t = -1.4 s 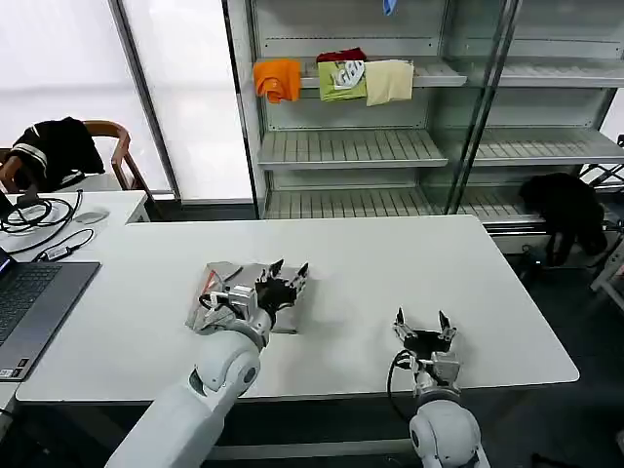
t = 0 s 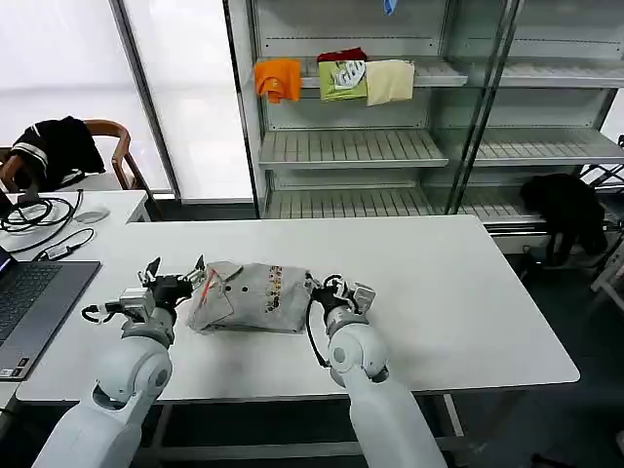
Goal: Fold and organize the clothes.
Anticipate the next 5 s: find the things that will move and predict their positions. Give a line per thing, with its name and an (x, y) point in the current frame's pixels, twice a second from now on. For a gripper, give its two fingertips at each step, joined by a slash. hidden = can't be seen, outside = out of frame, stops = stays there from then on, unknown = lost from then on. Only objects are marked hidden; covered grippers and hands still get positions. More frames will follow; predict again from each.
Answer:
folded grey shirt: (250, 297) (250, 297) (250, 297) (253, 297) (264, 296) (276, 294) (297, 290) (317, 287) (334, 284) stops
robot's left gripper: (164, 255)/(200, 253) (165, 261)/(201, 259) (170, 270)/(205, 268) (173, 273)/(208, 271) (166, 270)/(201, 267) (172, 270)/(207, 267) (171, 267)/(206, 265) (170, 265)/(205, 262) (170, 266)/(205, 262) (175, 271)/(210, 268) (176, 275)/(211, 272)
robot's right gripper: (306, 269)/(333, 275) (300, 277)/(328, 283) (296, 280)/(311, 282) (301, 285)/(301, 285) (292, 279)/(292, 279) (325, 279)/(325, 279) (364, 275)/(364, 275) (375, 272)/(375, 272) (364, 271)/(392, 267) (363, 256)/(392, 250) (321, 262)/(350, 255)

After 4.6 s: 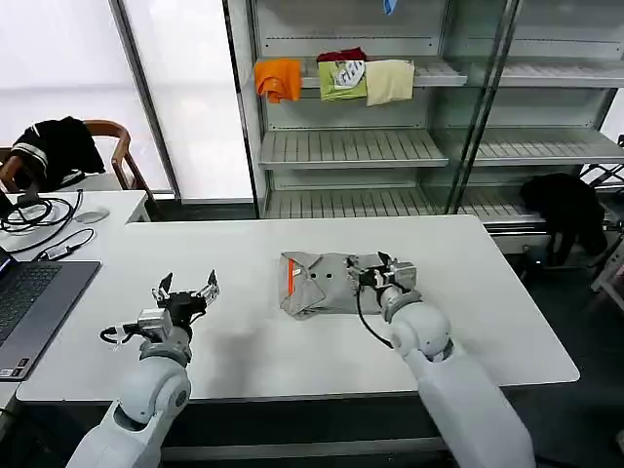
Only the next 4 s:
robot's left gripper: (175, 271)/(210, 268) (176, 276)/(211, 273) (173, 281)/(208, 278) (171, 284)/(207, 280) (174, 284)/(210, 280) (168, 280)/(204, 275) (157, 273)/(194, 268) (155, 278)/(193, 272) (155, 280)/(193, 274)
robot's right gripper: (355, 255)/(385, 249) (315, 265)/(345, 258) (316, 274)/(345, 268) (315, 278)/(344, 273) (313, 283)/(342, 277) (338, 254)/(369, 248) (410, 257)/(444, 255) (433, 261)/(469, 260) (436, 264)/(473, 264)

